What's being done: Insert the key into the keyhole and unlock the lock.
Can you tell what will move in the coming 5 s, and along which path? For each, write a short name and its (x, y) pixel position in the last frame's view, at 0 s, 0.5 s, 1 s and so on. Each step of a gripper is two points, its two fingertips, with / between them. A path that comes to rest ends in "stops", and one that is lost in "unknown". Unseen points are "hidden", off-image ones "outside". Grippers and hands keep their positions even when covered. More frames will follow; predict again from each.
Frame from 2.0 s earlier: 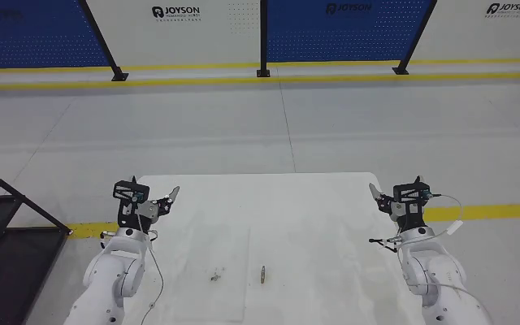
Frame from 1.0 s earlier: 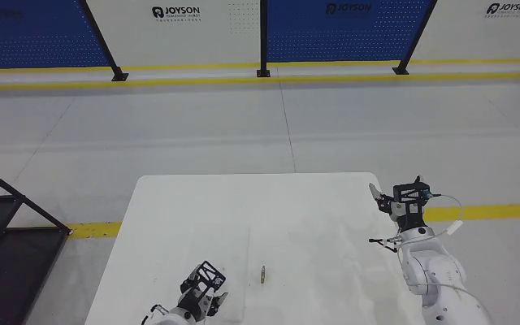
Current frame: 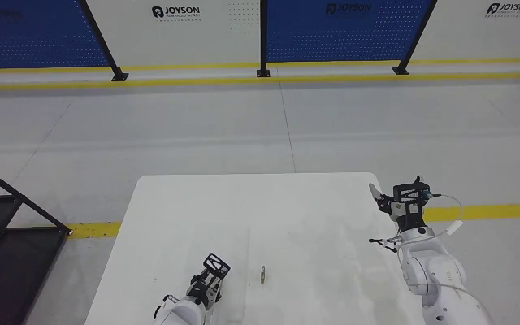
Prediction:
brass padlock: (262, 275) (262, 275) (262, 275) (262, 275) (262, 275) (262, 275) (262, 275) (262, 275) (262, 275) (263, 266) (270, 254)
robot's left gripper: (207, 269)/(223, 282) (210, 270)/(219, 277) (215, 273)/(215, 273) (214, 271)/(215, 271) (213, 254)/(213, 254) (193, 252)/(193, 252) (193, 252)/(193, 252) (193, 252)/(193, 252) (193, 252)/(193, 252) (193, 252)/(193, 252) (187, 248)/(187, 248)
robot's right gripper: (365, 186)/(417, 179) (365, 186)/(417, 179) (365, 186)/(417, 179) (365, 186)/(417, 179) (365, 186)/(417, 179) (338, 210)/(385, 195) (266, 293)/(299, 256) (245, 292)/(279, 261) (251, 279)/(265, 267) (255, 268)/(256, 267) (271, 244)/(271, 244)

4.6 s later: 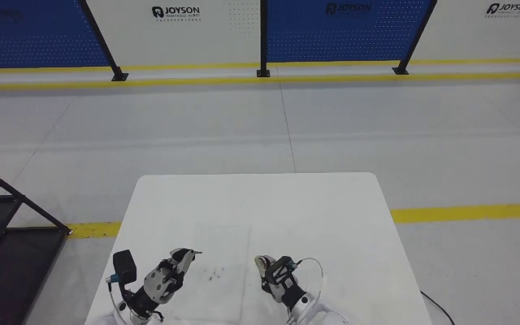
small silver key: (194, 253) (194, 250) (200, 248) (210, 249) (223, 252) (235, 255) (236, 253) (235, 253) (235, 252) stops
brass padlock: (263, 263) (271, 252) (277, 241) (275, 239) (268, 243) (261, 247) (258, 248) (256, 249) stops
robot's left gripper: (194, 251)/(194, 251) (187, 247)/(188, 247) (190, 245)/(190, 245) (206, 245)/(206, 245) (228, 253)/(228, 253) (233, 253)/(232, 253) (230, 251)/(230, 251) (228, 249)/(228, 249) (228, 248)/(228, 249) (232, 250)/(232, 251) (236, 245)/(230, 262)
robot's right gripper: (257, 262)/(257, 261) (270, 246)/(270, 245) (271, 240)/(272, 239) (281, 236)/(280, 235) (263, 243)/(263, 242) (258, 245)/(258, 244) (255, 246)/(255, 245) stops

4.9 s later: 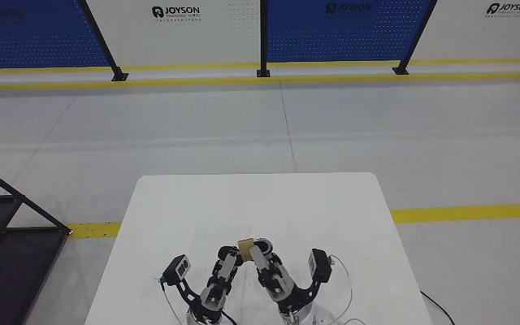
small silver key: (239, 253) (240, 253) (240, 255) (239, 258) (238, 261) (237, 263) (238, 263) (240, 262) (241, 262) (243, 262) (237, 270)
brass padlock: (253, 249) (256, 249) (254, 250) (253, 252) (251, 253) (250, 254) (251, 255) (252, 253) (253, 253) (254, 253) (245, 259)
robot's left gripper: (235, 248)/(232, 257) (232, 243)/(226, 259) (232, 248)/(229, 261) (232, 255)/(232, 256) (235, 259)/(235, 259) (235, 263)/(235, 263) (236, 264)/(236, 265) (239, 263)/(240, 264) (242, 266)/(242, 266) (241, 267)/(242, 268) (201, 245)/(234, 283)

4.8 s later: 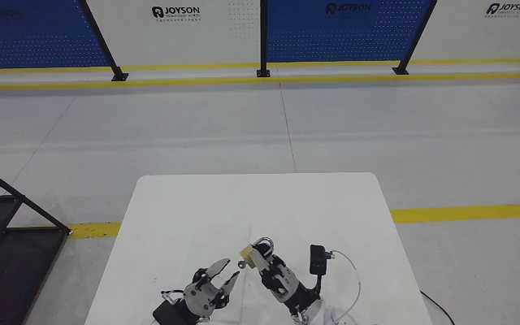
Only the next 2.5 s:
small silver key: (244, 262) (227, 281) (218, 288) (221, 282) stops
brass padlock: (254, 253) (231, 269) (219, 276) (222, 272) stops
robot's left gripper: (227, 259)/(241, 276) (164, 240)/(202, 283) (144, 243)/(185, 276) stops
robot's right gripper: (250, 250)/(250, 249) (233, 254)/(234, 253) (211, 278)/(212, 277) (200, 282)/(230, 261) (241, 270)/(281, 236) unknown

